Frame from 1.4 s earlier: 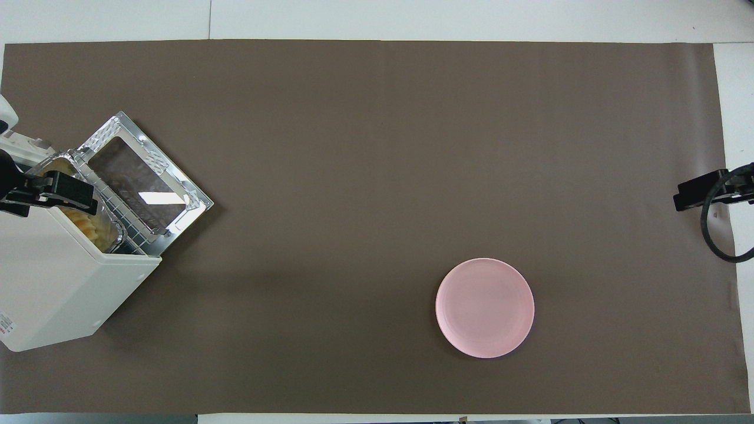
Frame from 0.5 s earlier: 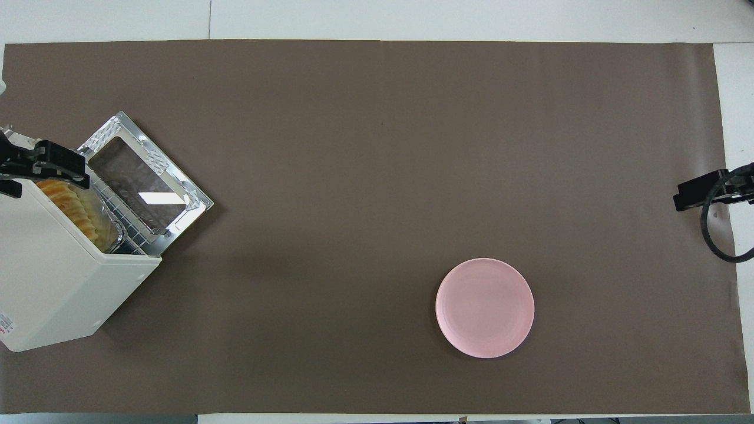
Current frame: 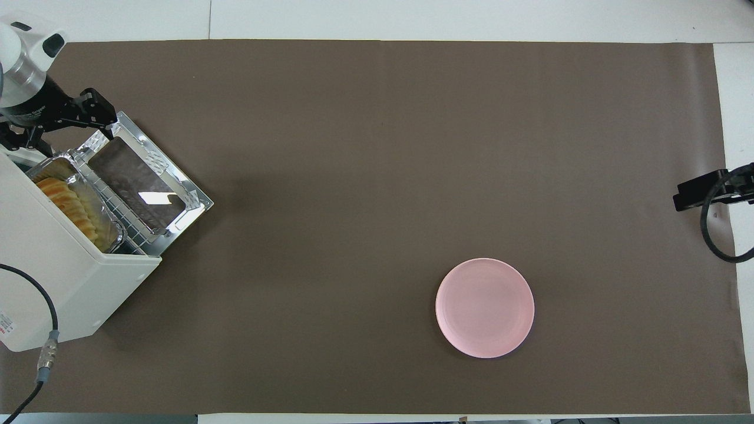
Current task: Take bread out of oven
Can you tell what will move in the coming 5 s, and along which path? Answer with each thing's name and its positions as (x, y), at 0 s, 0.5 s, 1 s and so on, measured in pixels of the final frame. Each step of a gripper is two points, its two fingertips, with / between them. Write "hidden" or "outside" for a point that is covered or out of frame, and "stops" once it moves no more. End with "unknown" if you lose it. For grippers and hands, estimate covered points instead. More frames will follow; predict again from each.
aluminium foil tray: (73, 208) (73, 208) (73, 208) (81, 203) (127, 188) (237, 179) (287, 198) (338, 217) (346, 220) stops
golden ridged bread roll: (70, 211) (70, 211) (70, 211) (77, 203) (119, 179) (231, 166) (282, 187) (334, 209) (342, 212) stops
robot's left gripper: (105, 133)/(48, 150) (112, 146)/(62, 167) (126, 168)/(80, 190) (116, 186)/(106, 191) (142, 147)/(141, 148) (289, 161)/(288, 161) (370, 213)/(370, 213) (368, 195)/(340, 196) (232, 137)/(182, 155) (85, 182)/(24, 192) (61, 225)/outside
robot's right gripper: (749, 196)/(681, 202) (749, 196)/(681, 202) (749, 196)/(681, 202) (749, 196)/(681, 202) (749, 196)/(681, 202) (753, 196)/(685, 202) outside/(698, 205) outside/(707, 206) (719, 195)/(654, 200) (532, 189)/(479, 187) (412, 200)/(367, 189)

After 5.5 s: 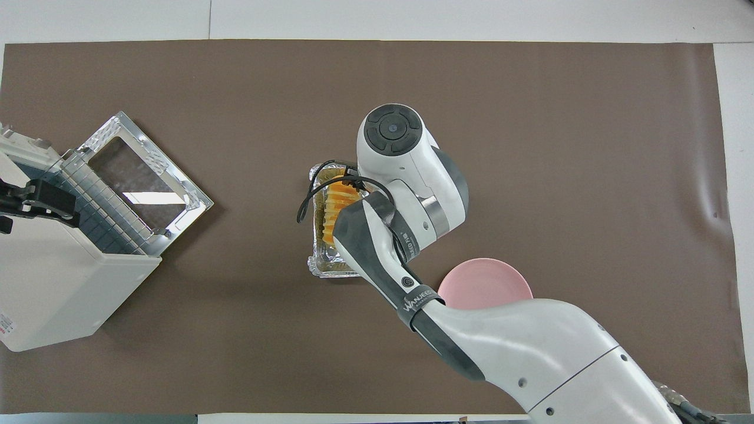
aluminium foil tray: (346, 220) (346, 220) (344, 220) (348, 218) (361, 193) (431, 164) (489, 161) (498, 172) stops
golden ridged bread roll: (342, 212) (342, 212) (341, 212) (343, 209) (358, 185) (426, 155) (480, 154) (488, 165) stops
robot's left gripper: (70, 218)/(7, 225) (89, 214)/(26, 217) (92, 214)/(29, 217) (93, 208)/(30, 211) stops
robot's right gripper: (403, 198)/(362, 187) (399, 207)/(359, 198) (388, 211)/(364, 207) (379, 206)/(378, 206) (390, 188)/(389, 188) (469, 150)/(468, 150) (532, 147)/(531, 146) (527, 157)/(527, 157) (535, 158)/(522, 158) (554, 153)/(512, 153) (526, 154)/(483, 152)

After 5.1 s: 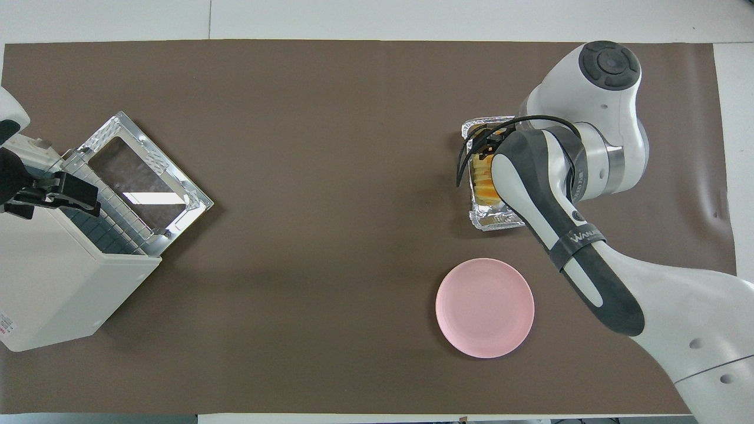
golden ridged bread roll: (489, 166) (489, 166) (491, 166) (490, 165) (492, 166) (492, 166) (497, 163) (508, 164) (514, 204) (500, 274) (501, 288)
robot's right gripper: (526, 155)/(483, 154) (518, 165)/(476, 165) (514, 166)/(473, 166) (517, 163)/(475, 163) (518, 169)/(476, 169) (508, 175)/(478, 175) (500, 172)/(492, 172) (514, 171)/(504, 171) (524, 213)/(513, 213) (508, 289)/(497, 289) (504, 295)/(493, 294)

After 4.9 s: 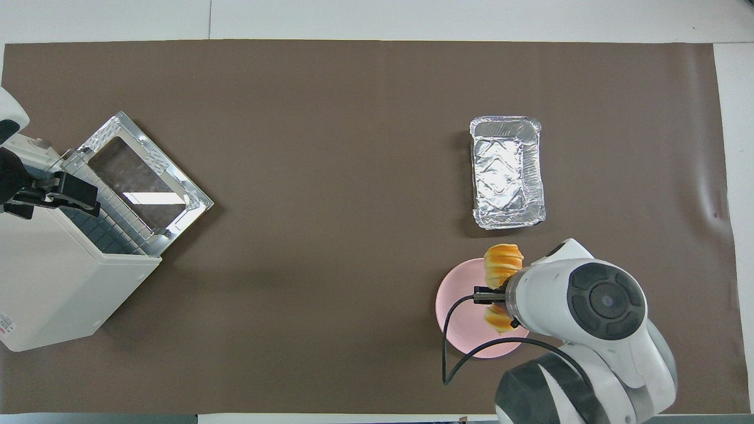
golden ridged bread roll: (503, 287) (496, 289) (489, 291) stops
robot's right gripper: (507, 296)/(496, 296) (500, 295)/(490, 294) (497, 299)/(479, 299) (503, 301)/(475, 301) (511, 298)/(467, 298) (536, 253)/(486, 253) (576, 213)/(525, 211) (672, 179)/(615, 175) (740, 213)/(674, 214) outside/(693, 202) outside/(697, 201)

